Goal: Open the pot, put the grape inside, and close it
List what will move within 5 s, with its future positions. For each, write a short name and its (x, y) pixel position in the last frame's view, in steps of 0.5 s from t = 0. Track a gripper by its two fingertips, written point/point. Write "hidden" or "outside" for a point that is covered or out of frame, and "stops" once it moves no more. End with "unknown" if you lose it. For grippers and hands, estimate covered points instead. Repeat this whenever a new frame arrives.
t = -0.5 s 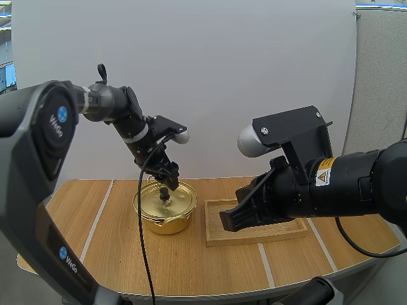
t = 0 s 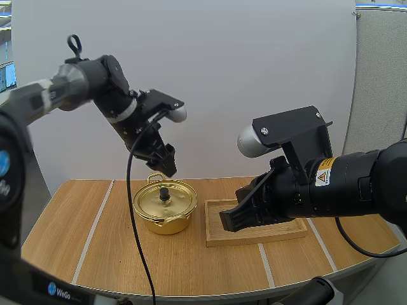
left gripper: (172, 175)/(172, 153) (165, 154)/(159, 132) (157, 133)/(145, 112) (150, 124)/(130, 98) (142, 164)/(119, 119) (149, 206)/(119, 155) (146, 188)/(112, 146) (151, 211)/(118, 176) (156, 233)/(123, 201) (159, 240)/(126, 207) (161, 246)/(129, 214)
right gripper: (223, 221)/(238, 198) (223, 221)/(238, 198) (223, 221)/(238, 198) (219, 220)/(235, 198) (222, 211)/(238, 186) (243, 181)/(265, 146) (244, 177)/(273, 146) (240, 211)/(270, 181) (240, 236)/(269, 206) (240, 241)/(268, 211) (239, 246)/(268, 215)

